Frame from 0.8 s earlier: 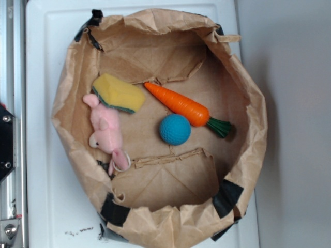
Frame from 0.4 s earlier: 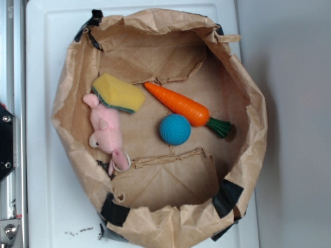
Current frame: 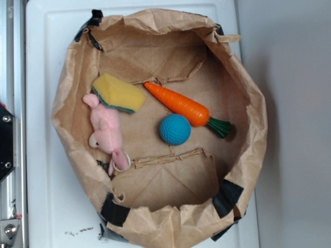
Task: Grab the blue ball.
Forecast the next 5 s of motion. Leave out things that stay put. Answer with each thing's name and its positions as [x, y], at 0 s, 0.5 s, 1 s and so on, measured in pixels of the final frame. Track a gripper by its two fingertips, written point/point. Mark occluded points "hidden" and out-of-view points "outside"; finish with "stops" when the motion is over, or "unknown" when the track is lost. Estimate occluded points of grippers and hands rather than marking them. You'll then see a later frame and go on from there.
robot's right gripper: outside outside outside [62, 109]/[98, 184] [108, 76]/[166, 121] [109, 75]/[167, 120] [141, 97]/[188, 132] [152, 114]/[194, 144] [168, 118]/[200, 141] [173, 124]/[196, 139] [152, 119]/[177, 135]

